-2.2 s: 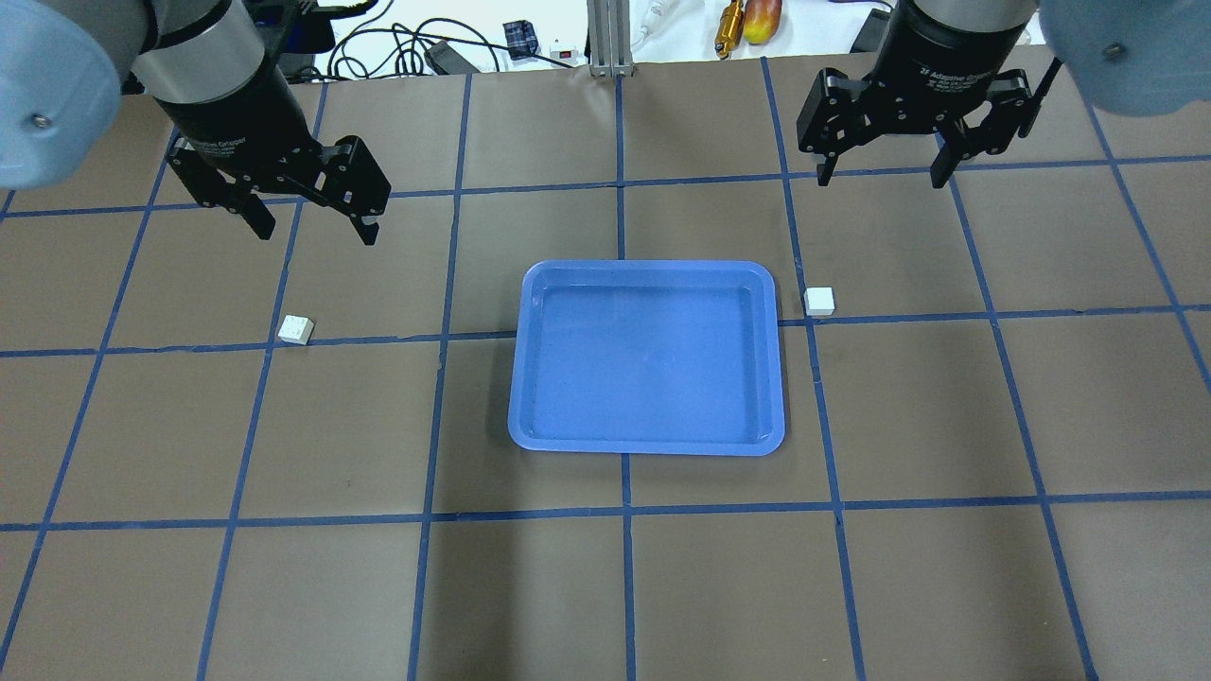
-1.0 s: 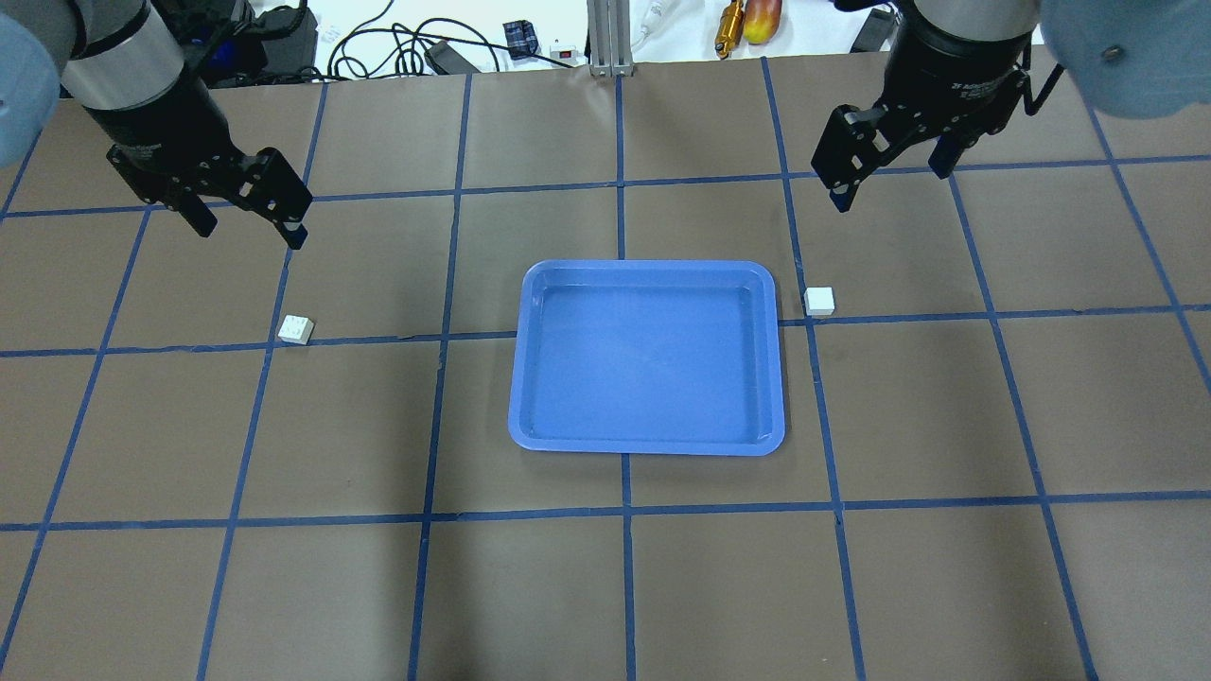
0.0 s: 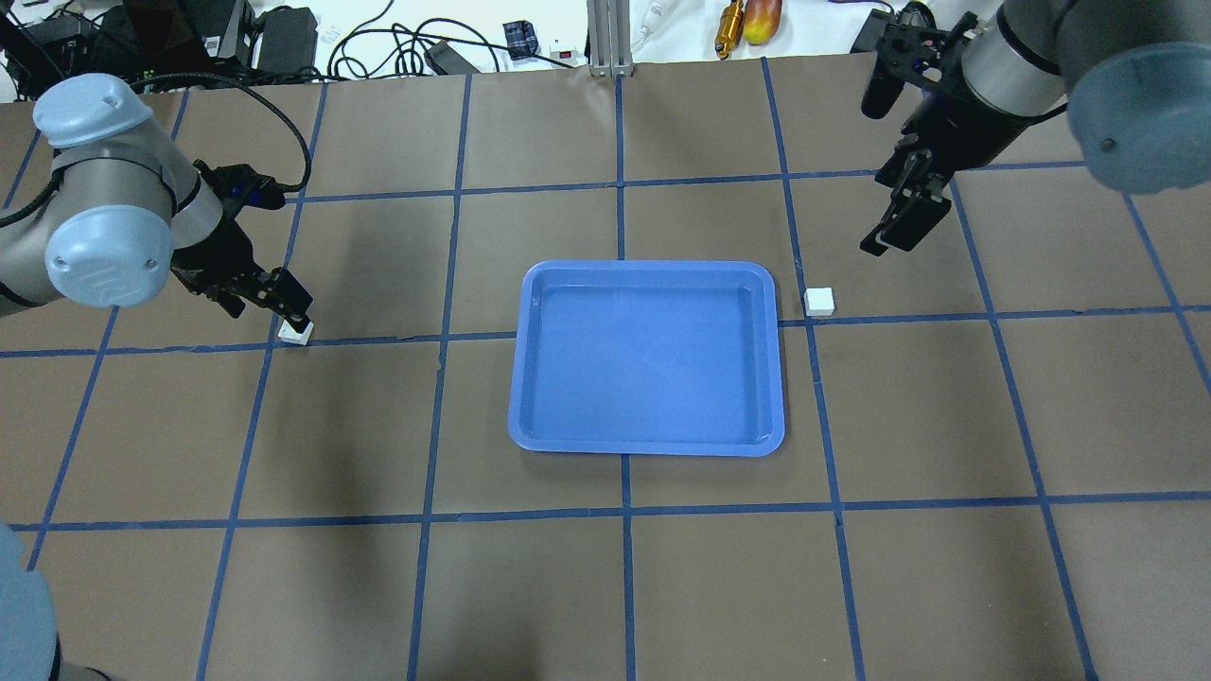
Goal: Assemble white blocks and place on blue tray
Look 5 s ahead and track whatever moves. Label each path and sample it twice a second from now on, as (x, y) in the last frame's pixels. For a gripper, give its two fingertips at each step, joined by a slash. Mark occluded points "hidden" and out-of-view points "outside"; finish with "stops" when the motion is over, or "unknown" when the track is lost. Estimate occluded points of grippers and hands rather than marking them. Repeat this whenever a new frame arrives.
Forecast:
small white block: (295, 329) (295, 329) (295, 329) (293, 328) (289, 325) (286, 308) (368, 306) (450, 303) (532, 301) (596, 335) (618, 350)
small white block: (819, 301) (819, 301) (819, 301) (819, 301) (819, 301) (819, 301) (811, 295) (803, 288) (795, 282) (785, 287) (769, 300)
robot's left gripper: (243, 313)/(302, 326) (259, 319)/(315, 332) (265, 328)/(315, 339) (270, 326)/(314, 335) (281, 329)/(306, 334) (280, 311)/(303, 315) (327, 279)/(352, 283) (428, 274)/(454, 276) (523, 305)/(550, 306) (586, 339)/(613, 341) (620, 359)/(646, 362)
robot's right gripper: (866, 248)/(880, 186) (886, 263)/(878, 203) (859, 283)/(848, 227) (834, 315)/(827, 261) (827, 326)/(821, 274) (820, 315)/(817, 283) (820, 302)/(818, 281) (821, 288)/(820, 266) (794, 292)/(792, 269) (783, 298)/(780, 275) (779, 300)/(777, 277)

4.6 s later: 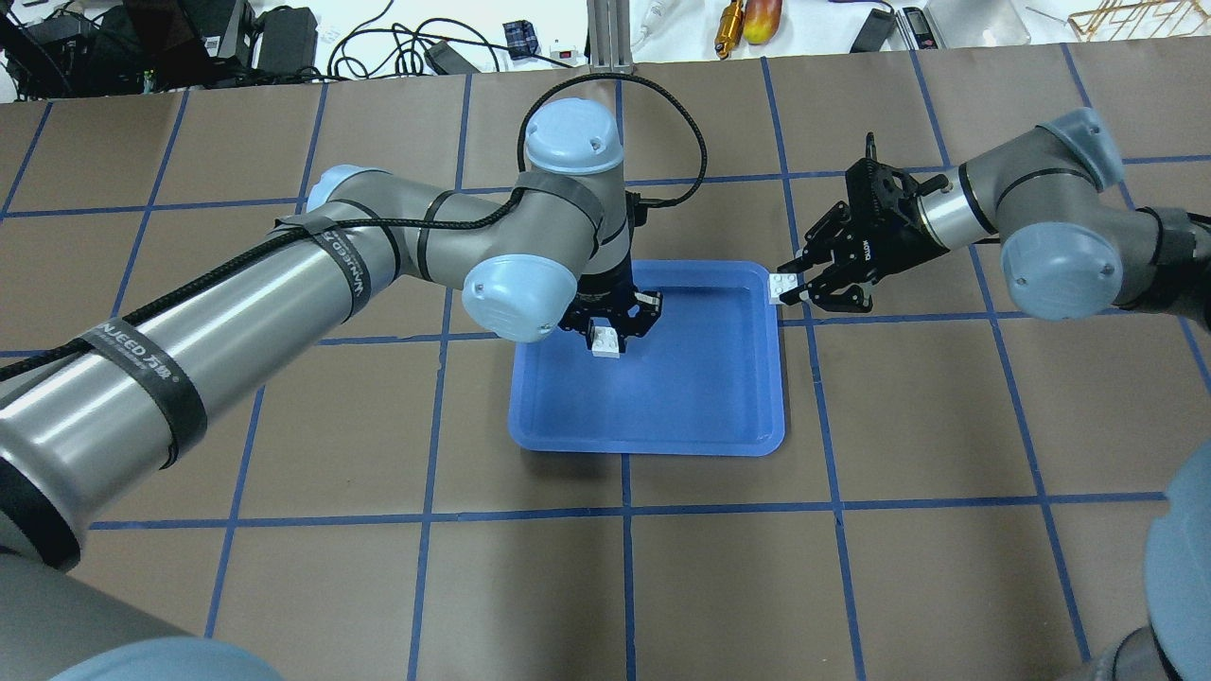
small white block: (605, 340) (621, 352) (636, 363) (646, 370) stops
small white block: (783, 288) (767, 302) (750, 316) (731, 339) (711, 364) (694, 373) (688, 368) (686, 367) (680, 371) stops
robot's left gripper: (593, 344)/(620, 346) (623, 361)/(649, 363) (632, 371)/(657, 372) (630, 373)/(661, 374) (612, 362)/(676, 362) (568, 325)/(637, 324) (483, 280)/(554, 281) (406, 254)/(484, 253) (329, 249)/(415, 244) (280, 254)/(372, 248) (266, 255)/(360, 251)
robot's right gripper: (782, 298)/(779, 275) (778, 300)/(776, 277) (751, 318)/(748, 295) (729, 349)/(728, 326) (708, 377)/(708, 354) (689, 385)/(690, 361) (683, 379)/(684, 355) (683, 377)/(684, 354) (677, 381)/(678, 358) stops

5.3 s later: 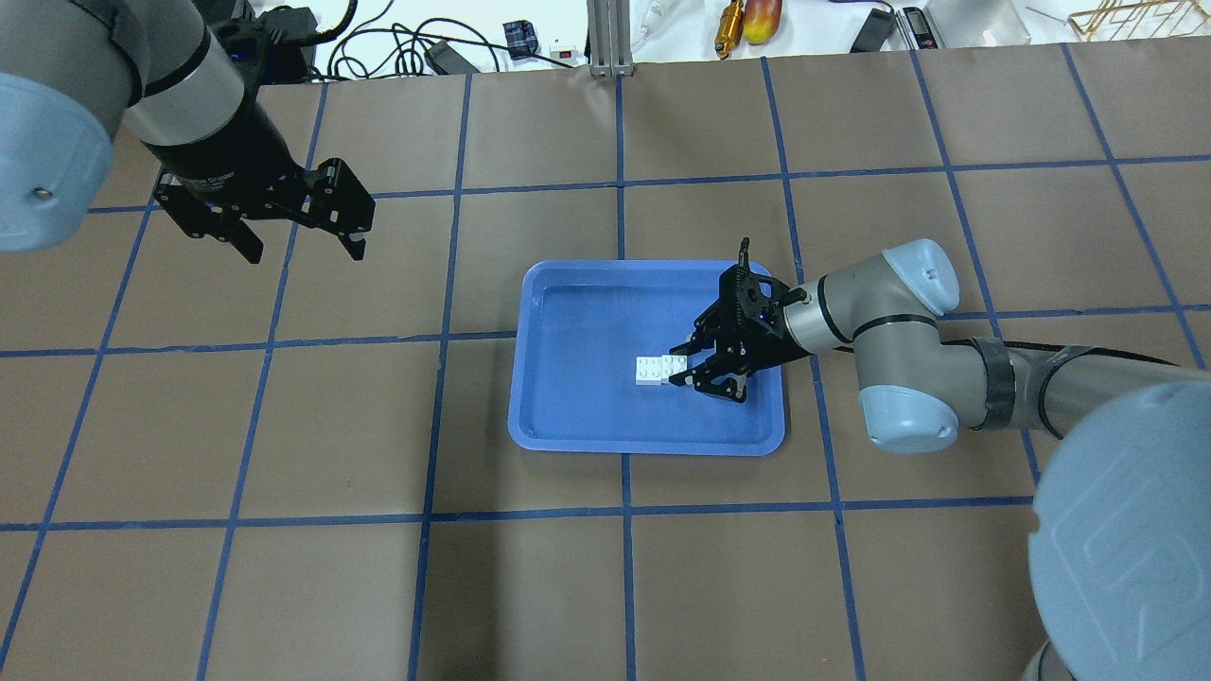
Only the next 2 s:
robot's right gripper: (672, 379)/(672, 356) (673, 391)/(675, 347) (675, 354)/(687, 297) (714, 267)/(741, 209) (806, 250)/(862, 197)

